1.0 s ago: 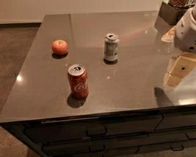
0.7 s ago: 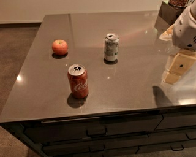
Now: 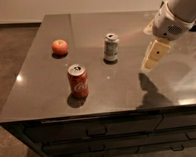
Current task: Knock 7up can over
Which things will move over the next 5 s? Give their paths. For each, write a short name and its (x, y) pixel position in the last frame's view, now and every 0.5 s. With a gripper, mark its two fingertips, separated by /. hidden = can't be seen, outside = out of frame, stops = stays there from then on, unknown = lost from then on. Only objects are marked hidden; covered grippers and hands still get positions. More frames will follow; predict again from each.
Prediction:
silver and green 7up can: (111, 48) (111, 48) (111, 48) (111, 48) (111, 48) (112, 47) (113, 45) (114, 42) (112, 41) (109, 42) (100, 48)
robot gripper: (145, 71)/(144, 31) (130, 61)/(136, 28) (120, 55)/(129, 27) (112, 52)/(123, 27) (107, 50)/(117, 28) (107, 48)/(114, 34) (108, 46)/(113, 34) (109, 43)/(113, 32) (107, 44)/(111, 32) (105, 46)/(108, 34) (105, 53)/(106, 37)

